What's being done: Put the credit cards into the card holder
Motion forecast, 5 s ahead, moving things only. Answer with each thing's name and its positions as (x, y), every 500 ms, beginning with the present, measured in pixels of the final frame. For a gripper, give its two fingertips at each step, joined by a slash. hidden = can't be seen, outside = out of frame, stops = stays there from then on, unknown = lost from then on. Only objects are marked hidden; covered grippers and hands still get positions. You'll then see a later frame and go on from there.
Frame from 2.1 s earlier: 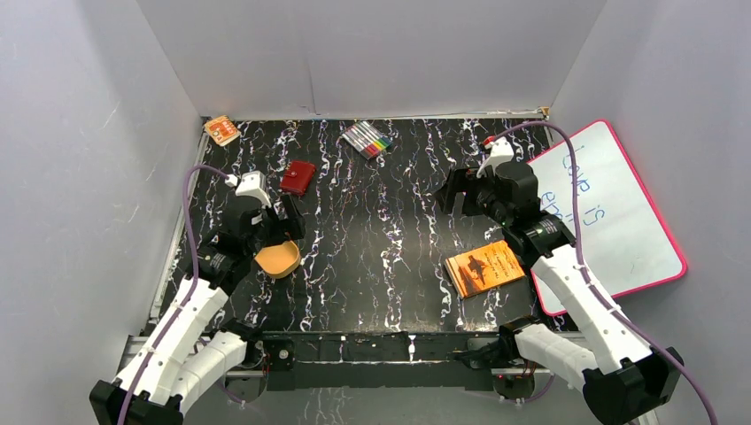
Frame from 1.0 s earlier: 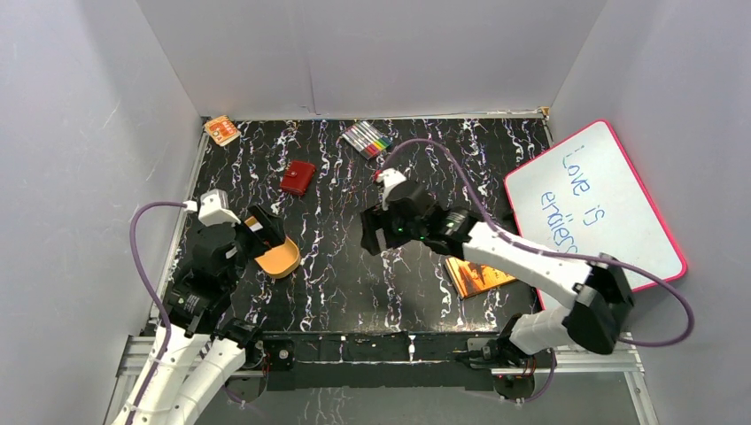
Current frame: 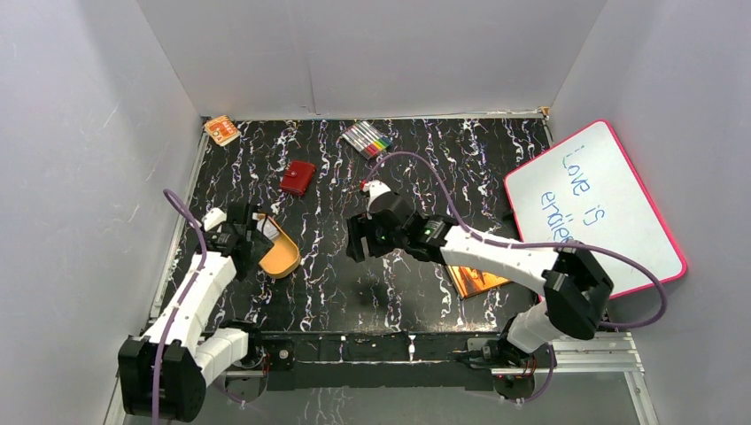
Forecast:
red card holder: (298, 177) (298, 177) (298, 177) (303, 178) (312, 179) (321, 179) (325, 180) (325, 180) (325, 180) (336, 184) (361, 199)
robot's left gripper: (249, 267)/(264, 251) (246, 243)/(262, 226) (264, 188)/(283, 173) (274, 182)/(292, 168) (285, 175)/(302, 162) (321, 192)/(335, 186) (318, 196)/(337, 187) (293, 166)/(314, 150) (305, 163)/(324, 150) (326, 170)/(343, 162) (356, 205)/(372, 201)
robot's right gripper: (347, 251)/(371, 242) (362, 249)/(388, 239) (378, 251)/(405, 241) (393, 253)/(421, 243) (397, 250)/(426, 241) (400, 253)/(429, 244) (408, 259)/(437, 252) (411, 262)/(441, 255) stops

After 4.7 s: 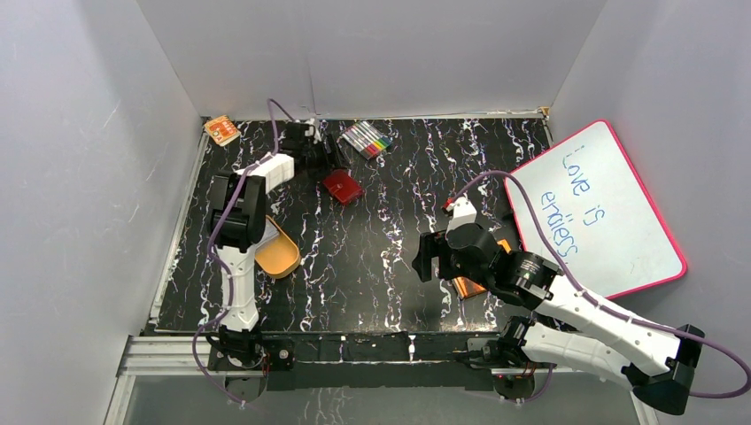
red card holder: (343, 187) (371, 206) (378, 210) (378, 210) (381, 215) (384, 220) (384, 220) (384, 220) (385, 227) (385, 259) (376, 281)
robot's left gripper: (333, 173)/(350, 167) (360, 215)/(377, 212) (358, 190)/(377, 186) (367, 190)/(384, 186) (370, 222)/(385, 219) (361, 235)/(376, 231) (344, 244)/(360, 238) (338, 247)/(355, 242) (336, 252)/(352, 246) (334, 261)/(349, 255) (332, 267)/(348, 261)
robot's right gripper: (413, 262)/(443, 255) (414, 263)/(444, 256) (409, 267)/(437, 261) (409, 266)/(437, 261) (396, 259)/(424, 259) (402, 236)/(424, 243) (396, 222)/(410, 228) (394, 225)/(401, 228) (399, 236)/(399, 236) (402, 273)/(402, 273) (392, 292)/(392, 292)

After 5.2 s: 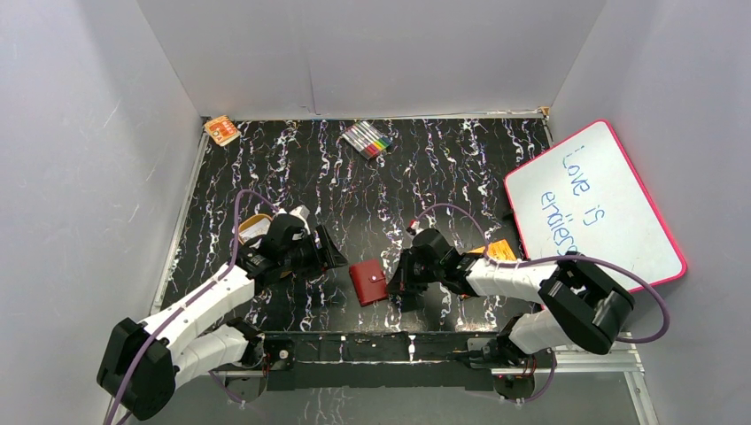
robot's left gripper: (329, 269)/(347, 262) (323, 265)/(347, 258) (319, 246)/(346, 239) (324, 248)/(348, 241) (349, 262)/(355, 258) (362, 261)/(362, 261) (362, 266)/(362, 266) stops
robot's right gripper: (388, 288)/(388, 288) (382, 279)/(387, 281) (384, 265)/(412, 261) (400, 251)/(430, 245) (378, 266)/(396, 259) (368, 267)/(379, 263) (366, 269)/(377, 265) (366, 269)/(379, 264) (365, 272)/(380, 265) (369, 270)/(379, 265) (372, 268)/(375, 266)

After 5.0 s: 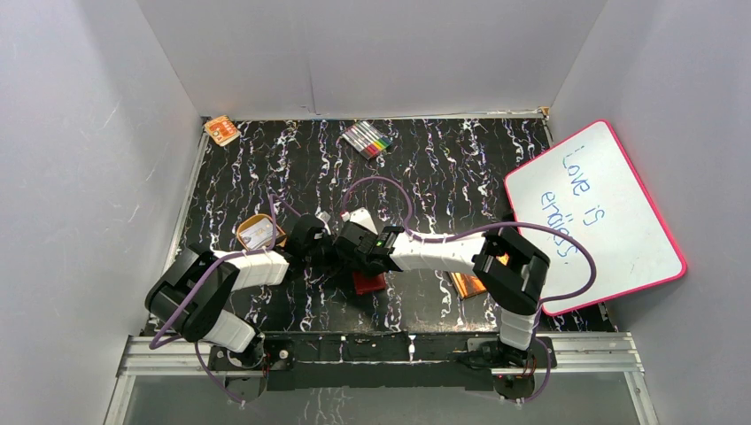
robot's left gripper: (362, 267)/(362, 267) (362, 267)/(362, 267) (363, 267)/(363, 267) (357, 266)/(371, 257) (354, 266)/(369, 257) (356, 266)/(356, 266) (352, 272)/(352, 272) (352, 274)/(352, 274) (350, 270)/(354, 268) (344, 256)/(356, 252) (347, 255)/(353, 253)
robot's right gripper: (372, 268)/(376, 266) (374, 267)/(376, 266) (383, 264)/(383, 264) (387, 255)/(387, 255) (382, 259)/(382, 259) (392, 260)/(392, 260) (410, 276)/(429, 275) (380, 267)/(391, 265) (363, 274)/(369, 274) (354, 272)/(359, 272) (357, 269)/(362, 269)

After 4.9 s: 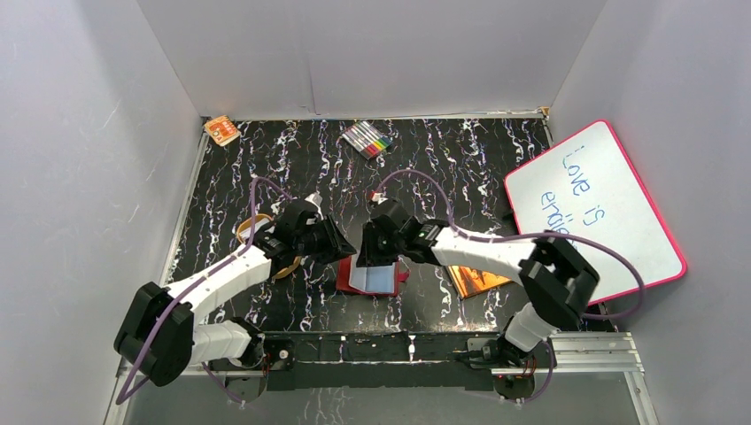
robot's left gripper: (351, 254)/(355, 251) (360, 250)/(364, 247) (374, 267)/(378, 266) (365, 277)/(367, 277) (366, 277)/(367, 277) (366, 277)/(368, 277) (366, 277)/(372, 274) (363, 277)/(373, 273) (356, 281)/(367, 277) (353, 281)/(369, 275) (348, 276)/(368, 269)
robot's right gripper: (358, 264)/(364, 263) (378, 269)/(385, 269) (391, 279)/(399, 279) (390, 282)/(399, 283) (392, 282)/(400, 284) (390, 283)/(398, 284) (387, 282)/(396, 283) (383, 280)/(395, 282) (379, 277)/(393, 279) (372, 279)/(392, 281) (369, 278)/(391, 279)

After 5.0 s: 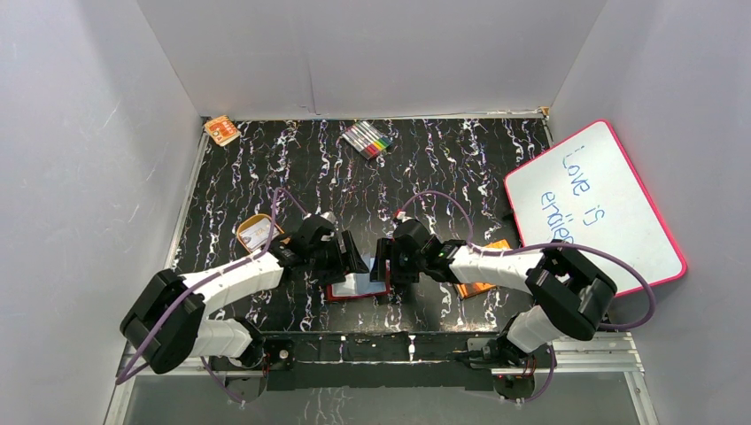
robot's left gripper: (349, 278)/(368, 271) (343, 271)/(365, 262) (344, 263)/(367, 252) (345, 264)/(358, 259) (339, 267)/(342, 267) (338, 272)/(338, 272) (338, 270)/(343, 269) (334, 261)/(348, 257) (349, 274)/(360, 271) (348, 279)/(358, 276) (340, 272)/(354, 268)
robot's right gripper: (369, 278)/(391, 279) (365, 279)/(389, 279) (363, 279)/(388, 278) (363, 279)/(388, 279) (367, 277)/(391, 277) (374, 278)/(392, 278) (387, 281)/(407, 282) (386, 277)/(406, 278) (388, 266)/(403, 267) (397, 268)/(401, 268) (394, 265)/(413, 267)

